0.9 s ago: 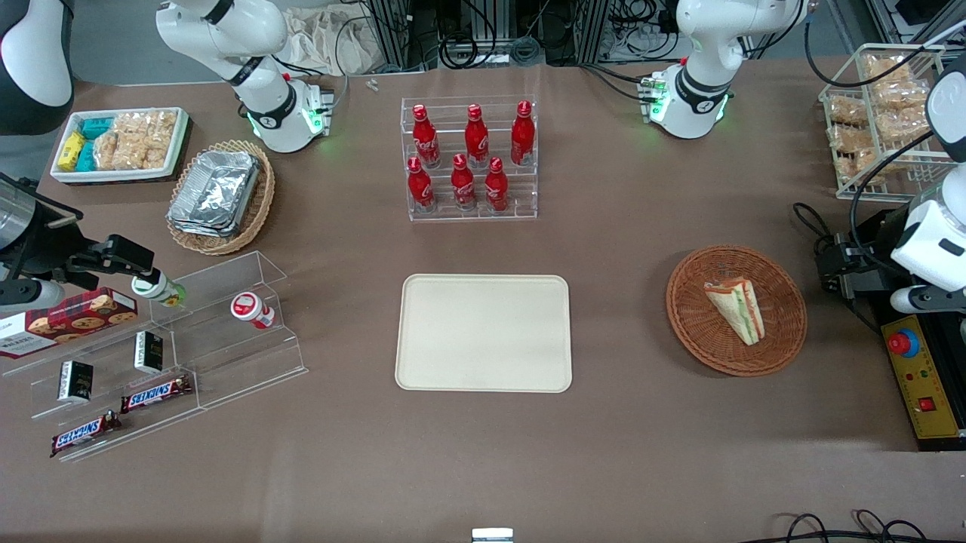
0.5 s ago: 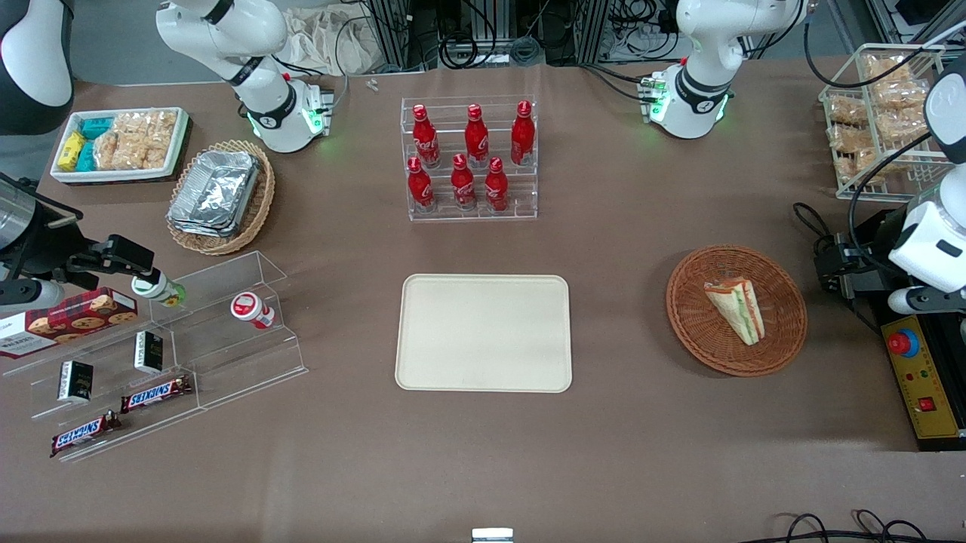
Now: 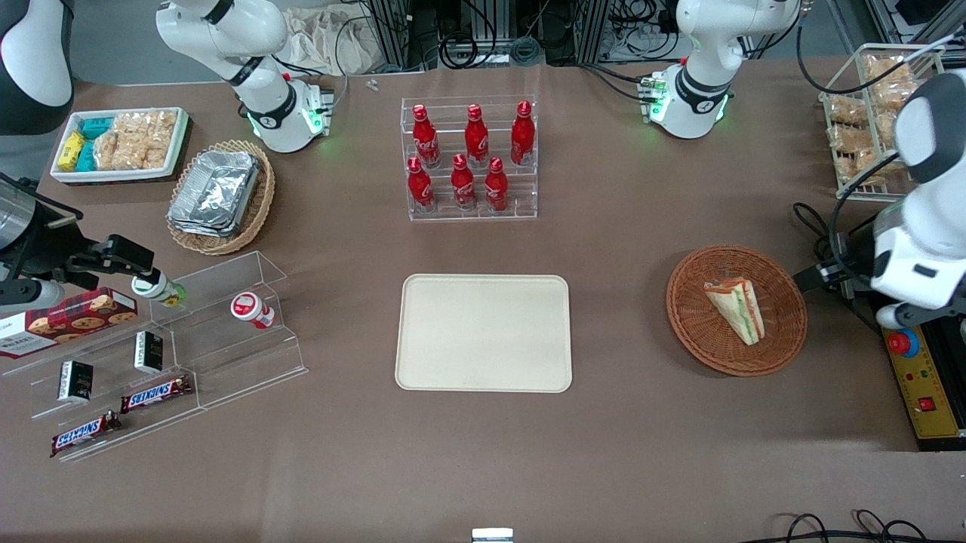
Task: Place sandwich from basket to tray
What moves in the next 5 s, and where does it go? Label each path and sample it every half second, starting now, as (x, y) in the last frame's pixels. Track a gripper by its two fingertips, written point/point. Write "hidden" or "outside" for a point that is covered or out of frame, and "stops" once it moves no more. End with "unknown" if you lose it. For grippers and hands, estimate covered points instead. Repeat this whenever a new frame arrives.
wrapped triangular sandwich: (737, 309) (737, 309) (737, 309) (737, 309) (736, 310) (739, 311) (763, 310) (759, 306) (643, 318) hidden hidden
gripper: (800, 290)/(851, 271) (767, 295)/(810, 274) (742, 302)/(781, 283) (719, 318)/(754, 301) (718, 317)/(748, 303) (727, 315)/(738, 310) (766, 310)/(773, 308) (755, 295)/(764, 296) (624, 306)/(632, 308) (554, 327)/(561, 328) (542, 336)/(548, 337)

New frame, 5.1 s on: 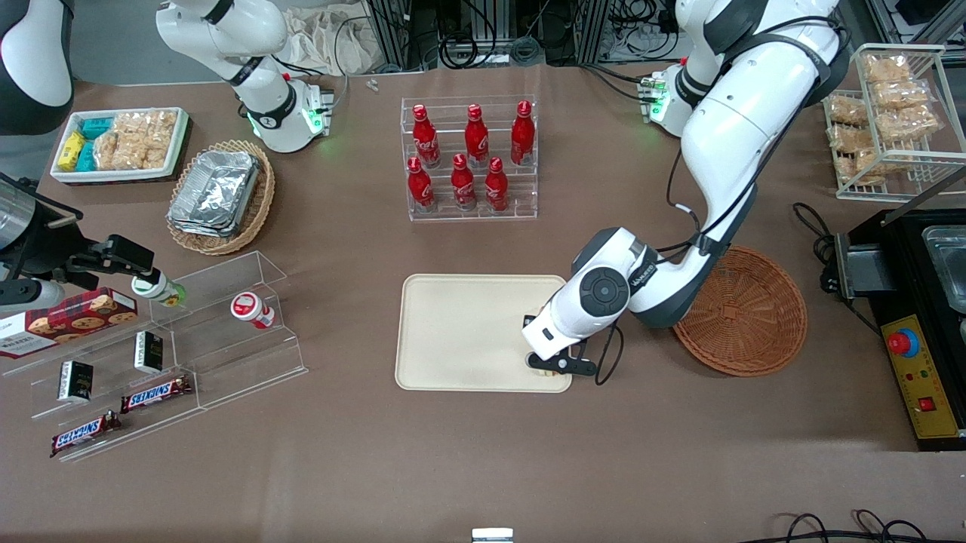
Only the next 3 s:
gripper: (542, 336)/(548, 337) (533, 333)/(552, 335) (534, 349)/(576, 351) (640, 363)/(694, 356) (738, 316)/(794, 302) (769, 280)/(822, 267) (759, 260)/(811, 248)

